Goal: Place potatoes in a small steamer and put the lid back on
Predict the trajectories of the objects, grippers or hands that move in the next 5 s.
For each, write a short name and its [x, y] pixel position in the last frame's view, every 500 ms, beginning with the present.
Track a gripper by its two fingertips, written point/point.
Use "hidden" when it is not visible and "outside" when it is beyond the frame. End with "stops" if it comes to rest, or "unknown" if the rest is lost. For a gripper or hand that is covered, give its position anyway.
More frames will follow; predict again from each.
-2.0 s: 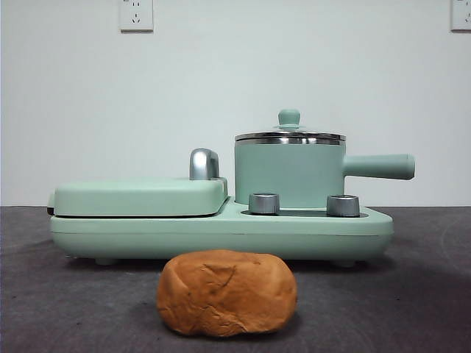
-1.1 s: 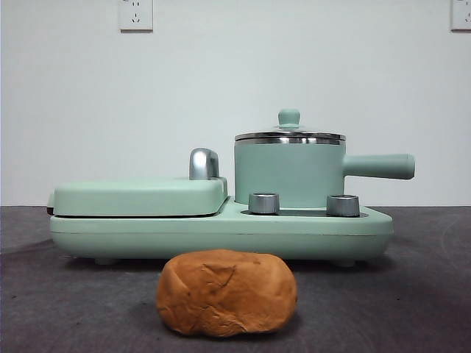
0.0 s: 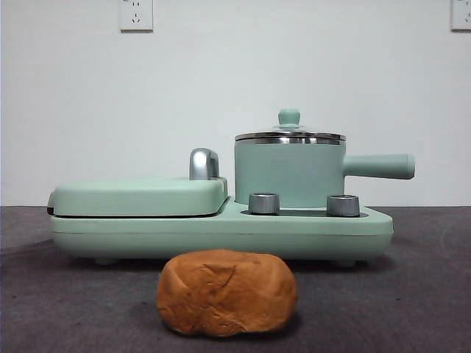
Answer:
left gripper: outside outside outside [23, 11]/[45, 2] [148, 53]/[172, 35] [226, 91]/[252, 80] [265, 102]/[290, 94] [279, 114]/[304, 108] [280, 119]/[305, 114] [281, 123]/[302, 118] [282, 122]/[301, 118]

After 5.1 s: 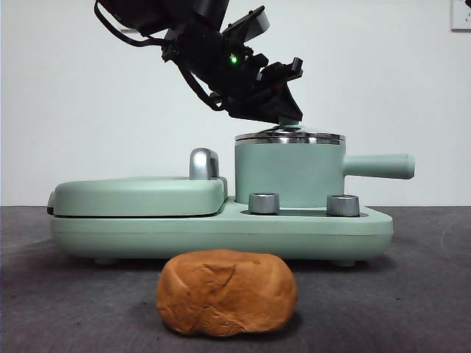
orange-brown potato: [227, 293] [227, 293] [227, 293] [227, 293] [227, 293] [227, 293] [227, 293] [227, 293] [228, 279] [280, 180] [332, 92]
glass lid with green knob: [290, 130] [270, 98] [220, 41] [152, 7] [83, 2] [88, 25] [93, 12] stops
left gripper: [283, 122]/[301, 118] [262, 82]/[281, 78] [224, 30]/[247, 26] outside outside outside outside outside outside outside outside
right gripper: outside outside outside outside outside [402, 63]/[413, 84] [318, 141]/[328, 151] [259, 221]/[274, 219] [245, 278]/[264, 269] [288, 183]/[320, 180] [328, 91]/[369, 92]

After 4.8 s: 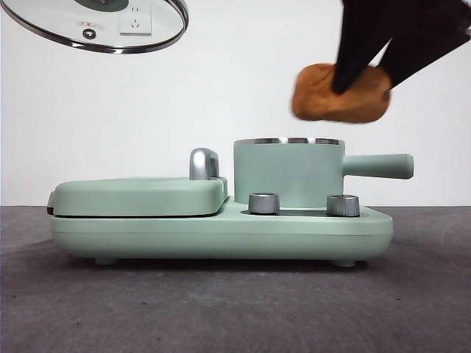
orange-brown potato: [341, 93] [321, 91] [304, 125] hidden hidden hidden hidden hidden hidden hidden hidden
glass lid with green knob: [93, 12] [95, 11] [95, 11] [95, 11] [95, 11] [95, 11] [95, 12] [127, 24] [203, 59] [260, 90] [280, 115]
left gripper: outside outside outside outside outside outside outside outside [190, 43]/[216, 34] [248, 76]/[269, 68] [272, 102]/[291, 96]
right gripper: [337, 92]/[383, 93] [316, 91]/[352, 90] [298, 125]/[328, 122] [290, 157]/[311, 153] [293, 110]/[322, 111] [315, 48]/[354, 55] [386, 31]/[420, 43] [449, 51]/[470, 66] outside outside outside

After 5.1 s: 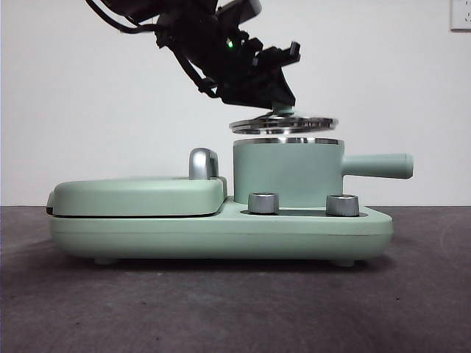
glass lid with green knob: [283, 121] [287, 128] stops
left gripper: [276, 108]/[294, 102] [279, 116]/[297, 112] [281, 120]/[299, 116] [282, 122]/[300, 118] [277, 124]/[302, 120] [251, 70]/[282, 55] [195, 72]/[230, 49] [139, 93]/[178, 64] [108, 78]/[141, 49] [122, 58]/[126, 53] [119, 49]/[124, 44]
right gripper: outside outside outside outside outside outside outside [366, 76]/[410, 92] [335, 88]/[373, 102] [346, 86]/[352, 89] [346, 84]/[352, 87]

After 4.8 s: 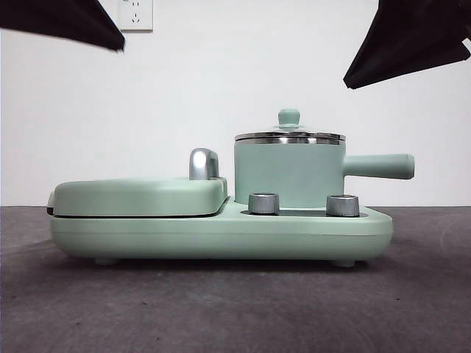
right gripper: [347, 84]/[352, 88] [346, 83]/[352, 87] [346, 83]/[352, 87] [351, 83]/[357, 87] [428, 75]/[434, 79] outside outside outside outside outside outside

